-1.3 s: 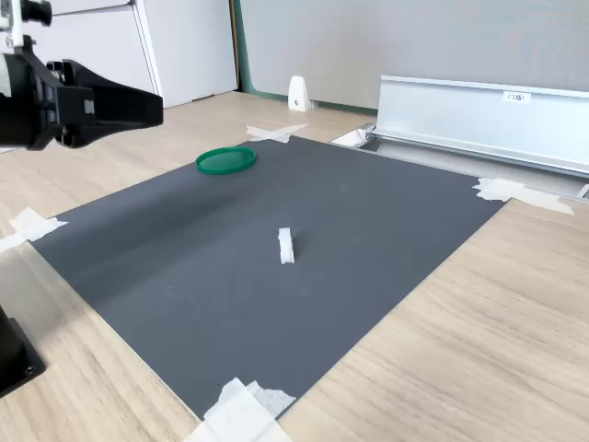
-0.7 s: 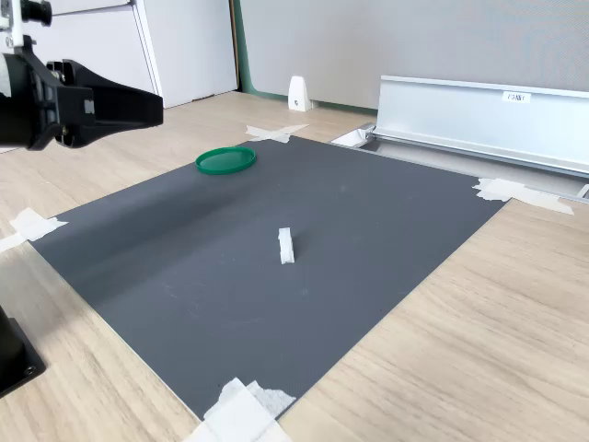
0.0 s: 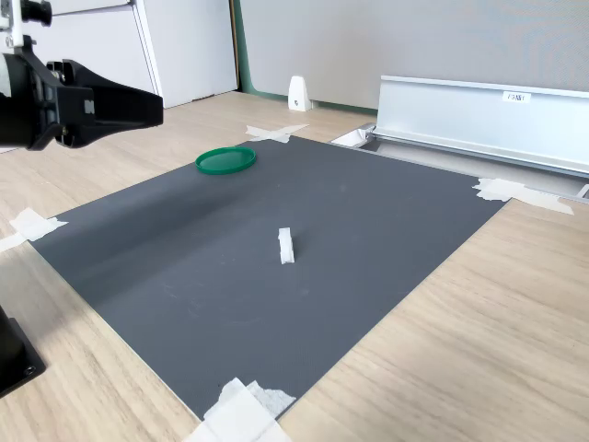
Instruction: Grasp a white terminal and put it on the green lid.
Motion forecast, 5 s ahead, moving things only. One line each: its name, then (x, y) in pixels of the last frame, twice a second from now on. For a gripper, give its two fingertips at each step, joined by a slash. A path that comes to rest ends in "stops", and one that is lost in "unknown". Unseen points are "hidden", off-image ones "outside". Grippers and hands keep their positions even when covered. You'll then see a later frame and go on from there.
white terminal block: (286, 246) (286, 246) (286, 246) (286, 246) (286, 246) (286, 246) (286, 246) (286, 246) (286, 246) (290, 245) (261, 191)
gripper: (152, 108)/(152, 108) (152, 108)/(152, 108) (146, 83)/(146, 83) (148, 86)/(148, 86) (151, 130)/(156, 130) (160, 151)/(212, 160) (237, 182)/(297, 196) (249, 217)/(309, 236) (257, 240)/(311, 257) (288, 251)/(298, 254) (216, 169)/(225, 170)

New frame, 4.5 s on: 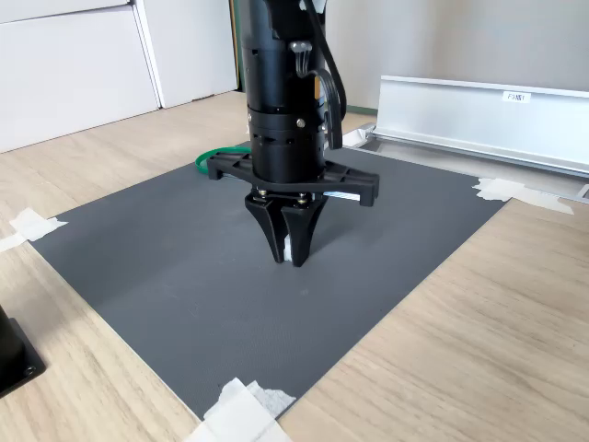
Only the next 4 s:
white terminal block: (290, 245) (261, 191) (232, 137) (227, 138) (227, 152) stops
gripper: (288, 251)/(298, 254) (216, 169)/(225, 170) (218, 127)/(225, 127) (221, 151)/(234, 152) (207, 147)/(249, 150) (212, 84)/(228, 84) outside (159, 71)/(159, 71) (161, 109)/(161, 109)

